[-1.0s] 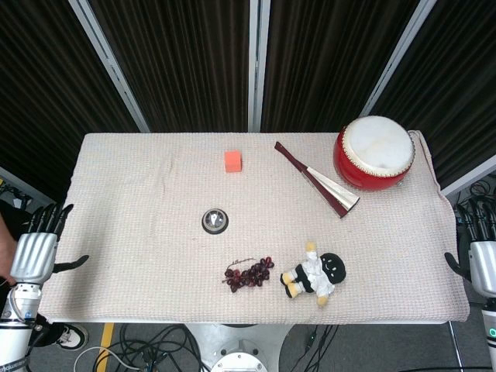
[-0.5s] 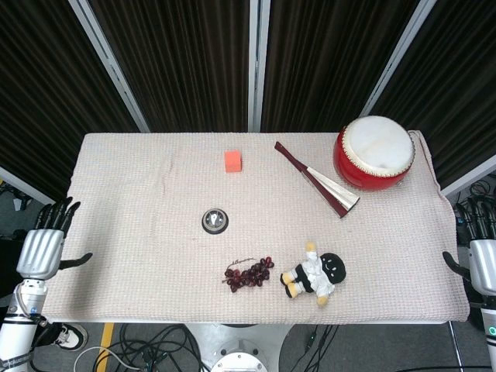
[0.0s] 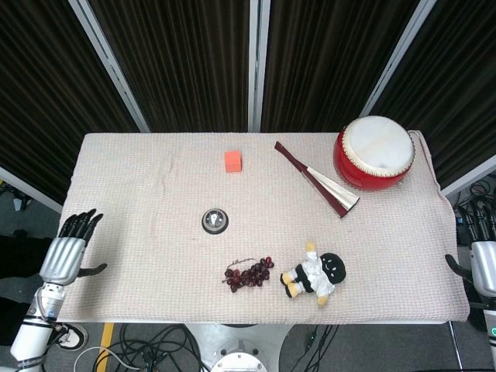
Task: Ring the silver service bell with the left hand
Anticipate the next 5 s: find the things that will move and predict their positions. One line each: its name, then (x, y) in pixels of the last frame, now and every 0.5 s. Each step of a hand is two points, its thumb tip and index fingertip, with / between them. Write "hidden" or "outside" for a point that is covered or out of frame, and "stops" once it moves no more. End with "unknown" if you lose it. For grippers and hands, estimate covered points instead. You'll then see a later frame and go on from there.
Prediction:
left robot hand: (106, 265)/(102, 215) (151, 259)/(156, 210) (200, 249)/(210, 203) (215, 245)/(226, 200) (221, 250)/(232, 205) (229, 249)/(228, 204) (233, 252)/(229, 211) (234, 250)/(230, 207) (235, 254)/(232, 212) (237, 255)/(236, 213) (243, 248)/(241, 204)
right robot hand: (446, 256)/(459, 207) (443, 253)/(455, 204) (428, 250)/(435, 198) (421, 248)/(430, 196) (421, 247)/(430, 196) (422, 249)/(432, 198) (424, 249)/(435, 198) (424, 249)/(435, 198) (425, 249)/(437, 198) (425, 249)/(437, 197) (429, 248)/(443, 196)

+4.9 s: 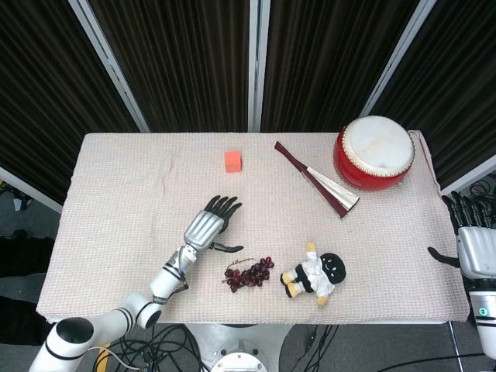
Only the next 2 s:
left robot hand: (243, 247)/(241, 204) (241, 249)/(239, 205) (239, 250)/(237, 208) (236, 257)/(234, 215) (220, 229)/(215, 181)

